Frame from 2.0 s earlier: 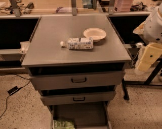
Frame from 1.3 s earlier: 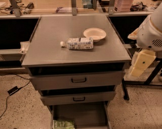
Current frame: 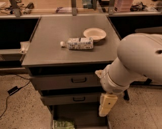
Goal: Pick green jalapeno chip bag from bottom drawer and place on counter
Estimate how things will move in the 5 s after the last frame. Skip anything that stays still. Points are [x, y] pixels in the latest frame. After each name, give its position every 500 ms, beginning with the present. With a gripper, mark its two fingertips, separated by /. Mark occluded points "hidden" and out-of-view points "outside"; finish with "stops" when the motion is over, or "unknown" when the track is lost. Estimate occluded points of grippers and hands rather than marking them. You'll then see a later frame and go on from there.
robot gripper with yellow fingers: [95, 72]/[102, 115] [88, 84]/[97, 126] [85, 87]/[95, 128] [77, 92]/[88, 128] [61, 104]/[75, 128] [59, 103]/[72, 128] [57, 102]/[69, 128] [56, 105]/[67, 128] [55, 107]/[66, 128] [55, 107]/[66, 128] [55, 105]/[63, 128]

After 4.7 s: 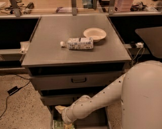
robot gripper with yellow fingers: [55, 107]/[65, 128] [54, 104]/[61, 128] [54, 105]/[60, 128] [55, 108]/[61, 128] [56, 112]/[61, 128] [56, 116]/[61, 128] [57, 117]/[62, 128] [58, 119]/[61, 128] [58, 123]/[59, 128] [58, 122]/[59, 125] [59, 120]/[59, 123]

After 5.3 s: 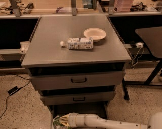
green jalapeno chip bag: [62, 124] [62, 119] [63, 108] [62, 107] [61, 105] [54, 97] [46, 83] [34, 67] [26, 47] [23, 32] [33, 26]
robot gripper with yellow fingers: [59, 119]/[59, 121] [61, 114]/[61, 116] [63, 101]/[63, 103] [61, 100]/[61, 102] [59, 99]/[59, 101] [51, 88]/[51, 91] [42, 73]/[42, 75] [27, 52]/[28, 55] [17, 30]/[18, 33] [14, 13]/[15, 16] [25, 8]/[26, 11]

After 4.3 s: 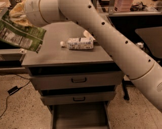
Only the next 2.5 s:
green jalapeno chip bag: [20, 33] [30, 28] [39, 23] [46, 22] [47, 27] [47, 33]
robot gripper with yellow fingers: [10, 15]/[11, 18] [21, 10]/[22, 13] [33, 4]/[34, 8] [41, 1]/[42, 6] [42, 1]/[41, 10] [42, 0]/[40, 14]

